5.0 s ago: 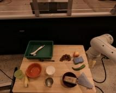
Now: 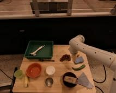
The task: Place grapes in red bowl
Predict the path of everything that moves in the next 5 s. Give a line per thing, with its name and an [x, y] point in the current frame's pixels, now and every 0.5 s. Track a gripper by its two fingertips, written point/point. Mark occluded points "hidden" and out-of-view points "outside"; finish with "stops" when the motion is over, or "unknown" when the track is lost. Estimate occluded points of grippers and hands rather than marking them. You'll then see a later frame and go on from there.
robot's right gripper: [73, 61]/[69, 51] [73, 61]/[68, 51] [73, 61]/[68, 52] [73, 62]/[68, 53] [73, 63]/[68, 53] [72, 63]/[67, 54] [72, 63]/[67, 54] stops

